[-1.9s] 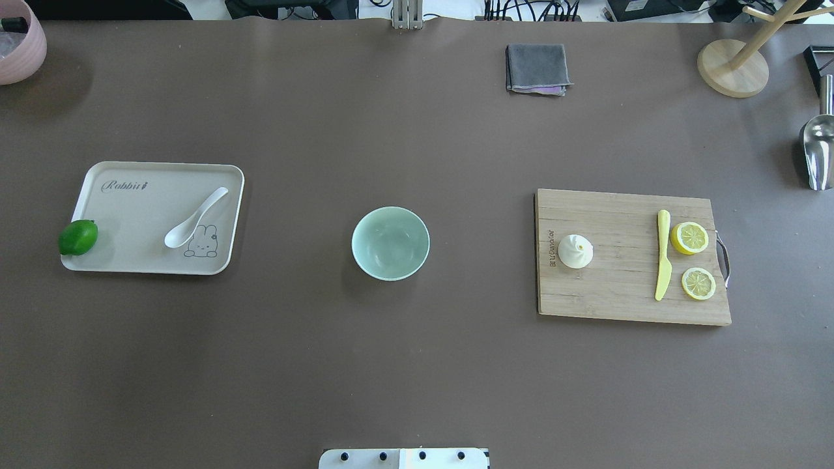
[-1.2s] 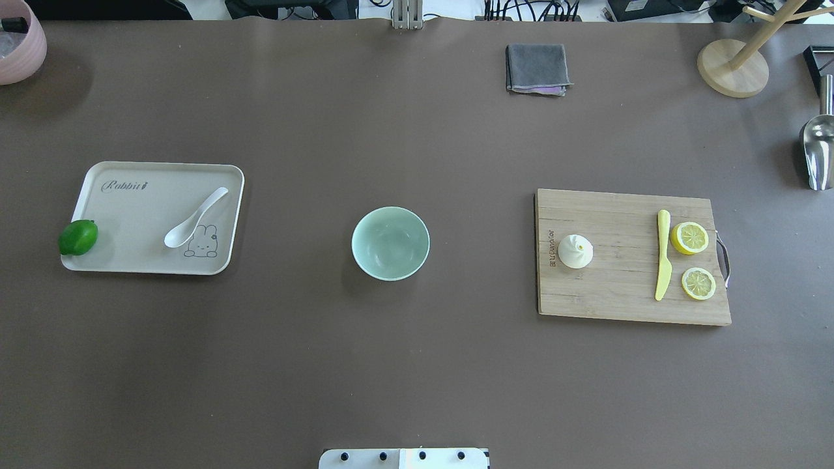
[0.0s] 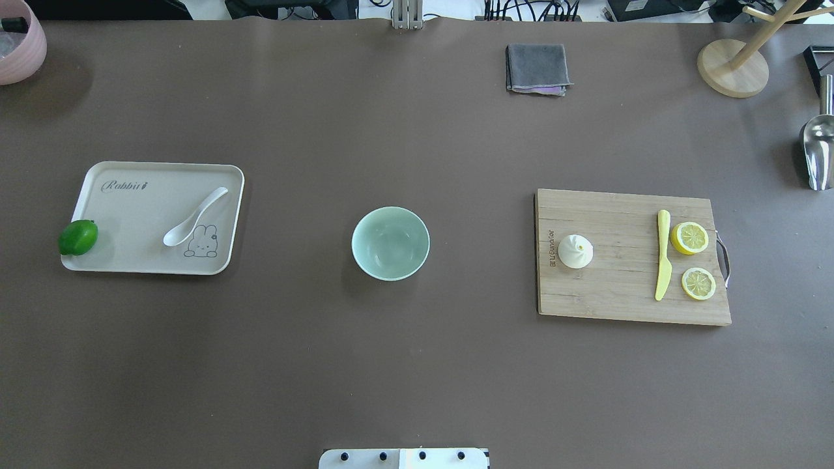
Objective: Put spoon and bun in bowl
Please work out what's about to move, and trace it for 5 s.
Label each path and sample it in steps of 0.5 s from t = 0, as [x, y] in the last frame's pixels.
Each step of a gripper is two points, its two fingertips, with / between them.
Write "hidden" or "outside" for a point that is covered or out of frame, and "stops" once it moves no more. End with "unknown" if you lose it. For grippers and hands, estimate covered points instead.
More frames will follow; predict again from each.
white ceramic spoon: [193, 219] [193, 219] [193, 219] [193, 219] [193, 219] [193, 219] [194, 220] [198, 218] [219, 201] [292, 193] [336, 200]
robot's left gripper: outside outside outside/[39, 161] [124, 166]/[157, 188] [176, 184]/[207, 207] [194, 198]/[225, 219] [203, 207]/[223, 221] [208, 206]/[214, 210] [223, 184]/[230, 185] [295, 168]/[303, 167] [340, 182]/[348, 181]
robot's right gripper: outside outside outside [825, 163]/outside [806, 167]/outside [783, 173]/[823, 167] [770, 173]/[809, 168] [752, 168]/[792, 164] [699, 161]/[741, 160] [620, 171]/[665, 173] [573, 209]/[618, 210]

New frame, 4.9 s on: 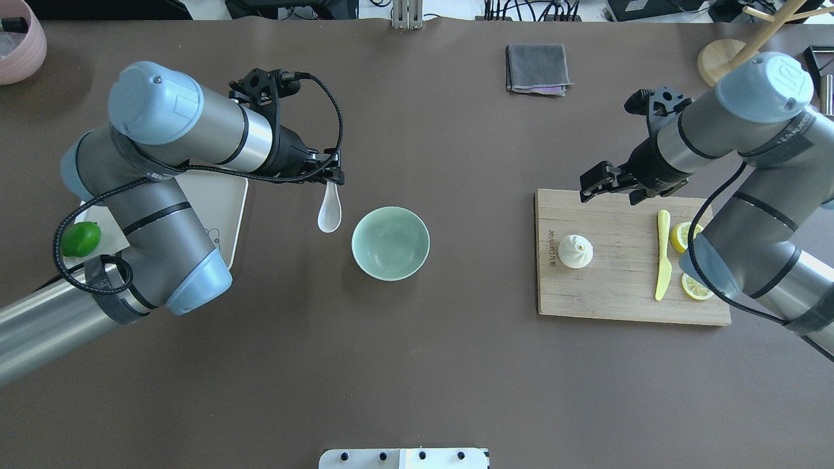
white ceramic spoon: [331, 199] [349, 203] [358, 207] [369, 213] [386, 223] [389, 227] [392, 232] stops
white steamed bun: [575, 251] [575, 251] [575, 251] [573, 250] [562, 244] [523, 239] [484, 234] [436, 226] [407, 242] [384, 251] [377, 251]
robot's left gripper: [332, 179]/[340, 178] [351, 184]/[359, 183] [361, 189]/[369, 188] [368, 197]/[376, 196] [385, 207]/[394, 206] [364, 192]/[403, 187] [277, 157]/[323, 163] [146, 108]/[194, 134] [87, 92]/[138, 116] [83, 90]/[133, 113] [81, 92]/[131, 116]
robot's right gripper: [584, 196]/[629, 198] [556, 233]/[601, 232] [557, 246]/[595, 245] [568, 247]/[583, 246] [563, 239]/[574, 239] [545, 234]/[552, 234] [494, 232]/[501, 233] [434, 218]/[441, 218] [403, 236]/[411, 236] [380, 245]/[398, 247] [382, 222]/[435, 228]

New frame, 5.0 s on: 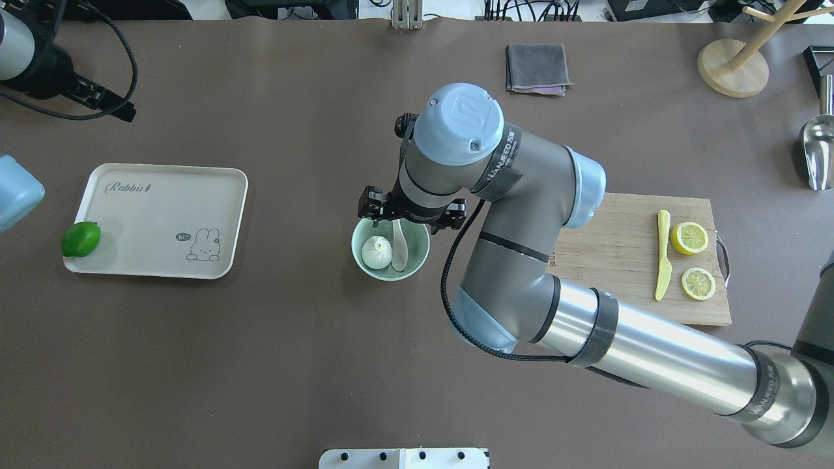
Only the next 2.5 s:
robot's left gripper: [81, 92]/[131, 116] [62, 108]/[112, 130] outside/[40, 128] outside outside outside
robot's right gripper: [380, 223]/[433, 229] [503, 208]/[555, 204] [638, 179]/[692, 179] [826, 172]/outside outside outside

